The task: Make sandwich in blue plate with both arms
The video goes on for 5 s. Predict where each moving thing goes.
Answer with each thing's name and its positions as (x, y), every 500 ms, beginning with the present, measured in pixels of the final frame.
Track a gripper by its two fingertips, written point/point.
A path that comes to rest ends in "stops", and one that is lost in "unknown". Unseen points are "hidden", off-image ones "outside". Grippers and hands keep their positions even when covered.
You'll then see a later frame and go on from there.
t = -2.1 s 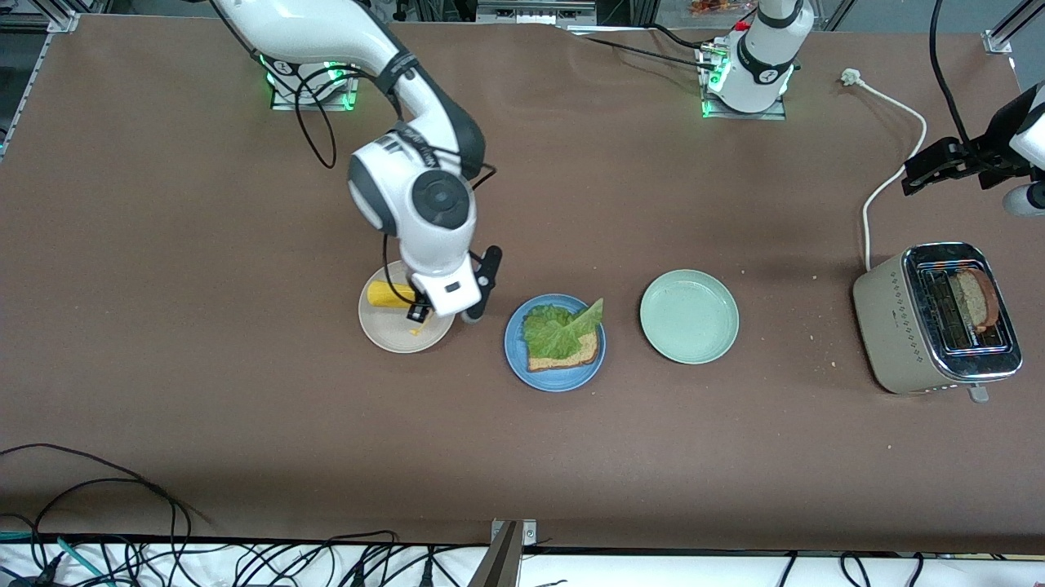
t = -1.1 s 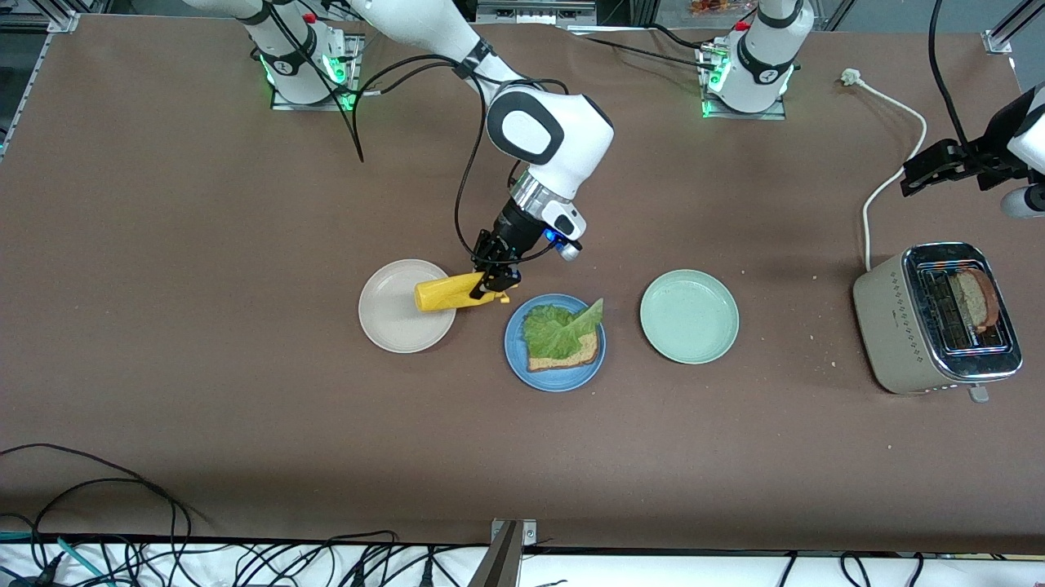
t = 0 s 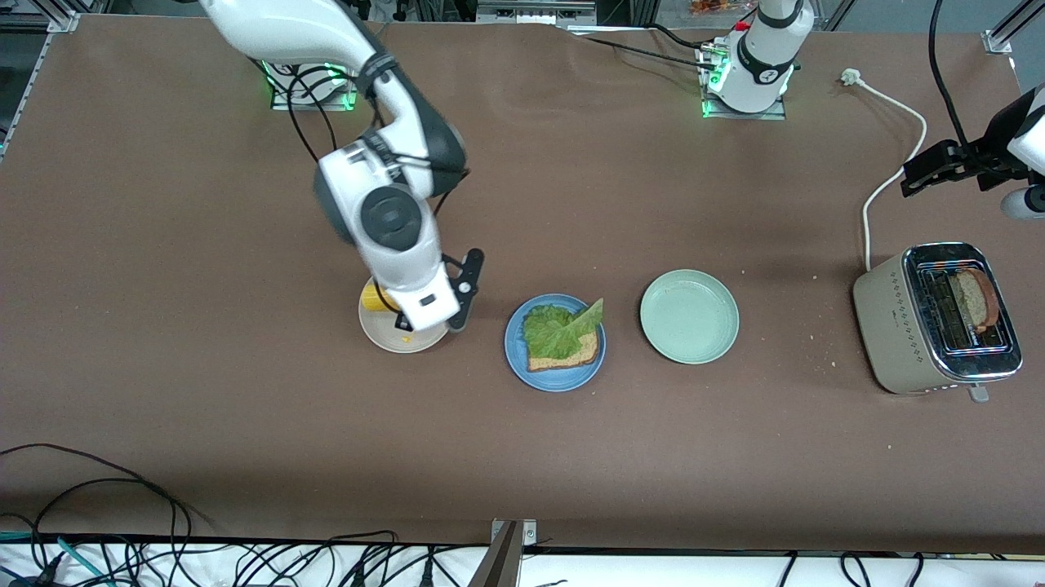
yellow mustard bottle: (389, 303) (390, 314) (338, 307) (316, 303) (309, 292) (317, 292) (317, 295) stops
robot's left gripper: (906, 190)/(976, 184) (910, 196)/(980, 189) (955, 258)/(1018, 243) (961, 285)/(1018, 267) (960, 288)/(1014, 274) (958, 280)/(1010, 268) (951, 280)/(999, 270) (963, 281)/(994, 275) (971, 282)/(986, 280) (987, 287)/(992, 287) (1001, 287)/(1006, 286)
robot's right gripper: (418, 310)/(421, 302) (391, 317)/(392, 309) (339, 305)/(338, 297) (323, 303)/(320, 295) (316, 290)/(312, 282) (322, 288)/(318, 281) (322, 291)/(318, 284) (324, 299)/(314, 280) (305, 323)/(288, 282) (260, 334)/(252, 291) (232, 333)/(235, 292)

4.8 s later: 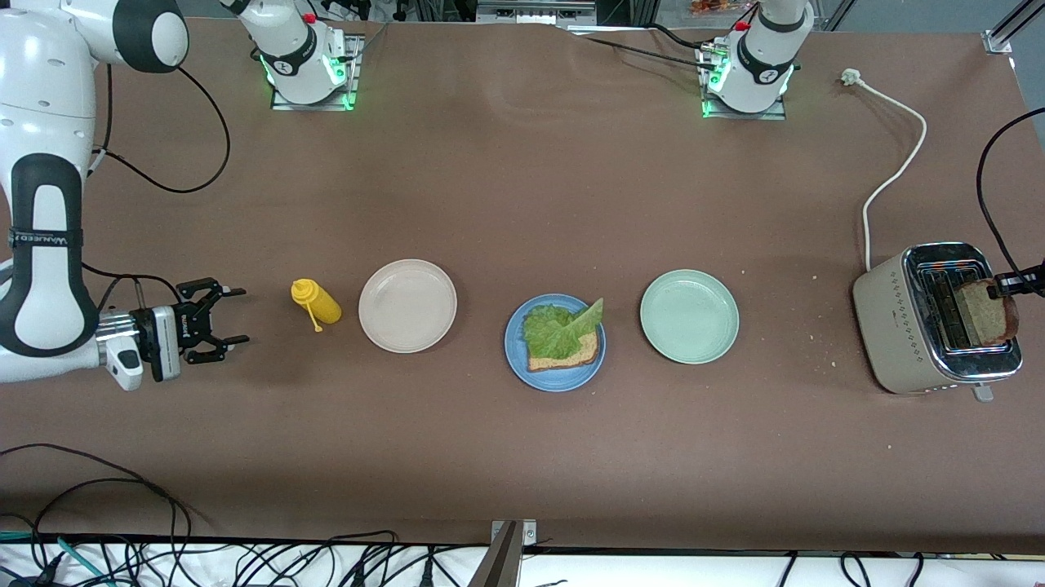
brown bread slice: (985, 311) (1002, 296) (1003, 288) (959, 297) (872, 304) (764, 307) (657, 311) (592, 315) (571, 318) (551, 321) (553, 325)
robot's left gripper: (992, 293)/(996, 292) (1031, 266)/(1036, 265) (1038, 251)/(1043, 251) (988, 266)/(994, 266) (871, 272)/(875, 273) (769, 279)/(772, 280) (664, 284)/(667, 284) (574, 285)/(577, 285) (552, 289)/(555, 289) (561, 300)/(564, 300) (564, 311)/(578, 311)
robot's right gripper: (246, 336)/(243, 292) (203, 328)/(218, 292) (163, 310)/(198, 287) (94, 286)/(145, 269) (25, 219)/(92, 214) (62, 205)/(123, 211) (71, 195)/(131, 201) stops

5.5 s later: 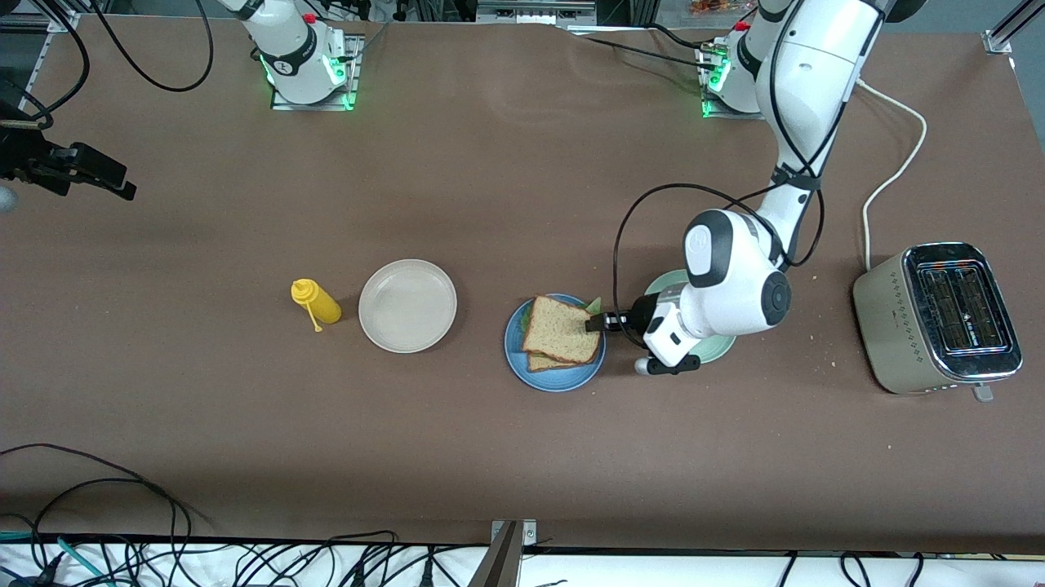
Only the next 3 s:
robot's left gripper: (584, 324)/(604, 323) (602, 335)/(626, 333) (650, 336)/(689, 338) (724, 326)/(771, 333) (813, 273)/(873, 283) (861, 199)/(933, 208) (880, 184)/(954, 189)
robot's right gripper: (68, 189)/(129, 194) (69, 188)/(130, 193) (71, 186)/(132, 191) (69, 217)/(130, 224) (70, 188)/(137, 191) (36, 147)/(106, 152) (36, 148)/(107, 153)

